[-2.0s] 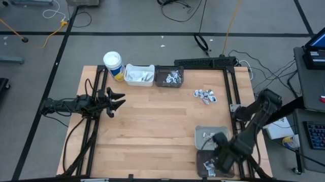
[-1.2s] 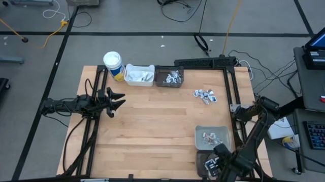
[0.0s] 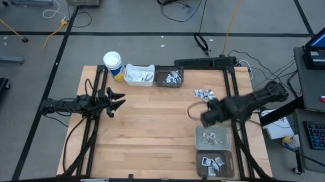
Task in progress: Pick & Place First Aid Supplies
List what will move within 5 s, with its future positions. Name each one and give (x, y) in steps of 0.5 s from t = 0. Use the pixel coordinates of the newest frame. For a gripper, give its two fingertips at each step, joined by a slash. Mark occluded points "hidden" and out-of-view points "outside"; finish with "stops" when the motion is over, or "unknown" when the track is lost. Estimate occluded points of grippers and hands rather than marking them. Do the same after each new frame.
robot's right gripper: (213, 120)/(220, 116) (211, 99)/(218, 97) (210, 98)/(217, 97) (209, 98)/(216, 97) (210, 99)/(217, 98) (211, 99)/(216, 98) (215, 101)/(216, 101) (216, 96)/(216, 96) (216, 98)/(216, 98) (219, 122)/(219, 122) (220, 148)/(220, 148)

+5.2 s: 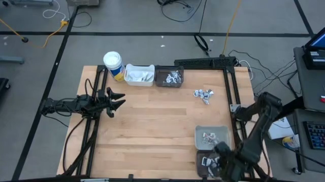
robot's right gripper: (221, 162)/(221, 162) (215, 163)/(217, 161) (208, 144)/(215, 140) (210, 111)/(217, 108) (206, 96)/(213, 94) (203, 100)/(209, 98) (202, 103)/(206, 101) (206, 103)/(206, 103) (207, 100)/(207, 100) (211, 106)/(211, 106) (217, 130)/(217, 130)

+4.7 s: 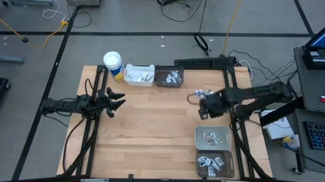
robot's right gripper: (213, 115)/(213, 115) (219, 141)/(219, 141) (222, 164)/(222, 164) (221, 163)/(221, 163) (215, 163)/(217, 162) (212, 154)/(219, 151) (205, 125)/(212, 122) (200, 105)/(206, 103) (196, 92)/(201, 90) (195, 85)/(201, 84) (196, 89)/(201, 88)

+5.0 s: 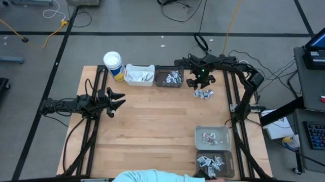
small white first aid packet: (196, 94) (196, 94) (197, 92) (199, 90) hidden hidden hidden hidden hidden (211, 160) (211, 160)
robot's right gripper: (196, 89)/(201, 88) (194, 92)/(200, 91) (197, 91)/(197, 91) (199, 91)/(200, 91) (208, 102)/(208, 102) (215, 131)/(215, 131) (216, 160)/(216, 160) (214, 164)/(214, 164) (210, 164)/(211, 163) (210, 155)/(216, 151) (210, 128)/(216, 125)

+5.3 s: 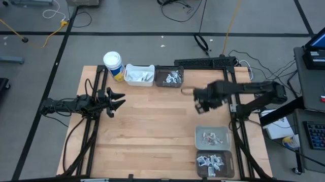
robot's right gripper: (208, 109)/(214, 107) (209, 90)/(214, 89) (206, 93)/(212, 92) (204, 96)/(209, 96) (206, 97)/(207, 97) (209, 95)/(209, 95) (210, 96)/(210, 96) (211, 120)/(211, 120) (213, 144)/(213, 144) (213, 158)/(213, 158) (210, 160)/(210, 160)

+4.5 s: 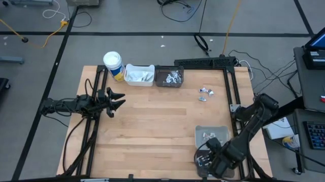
robot's right gripper: (213, 158)/(213, 158) (210, 160)/(210, 160) (208, 163)/(211, 161) (204, 160)/(212, 156) (204, 138)/(212, 134) (199, 110)/(206, 106) (200, 95)/(208, 93) (196, 98)/(204, 97) (198, 99)/(202, 98) (205, 97)/(205, 97) (212, 99)/(212, 99)

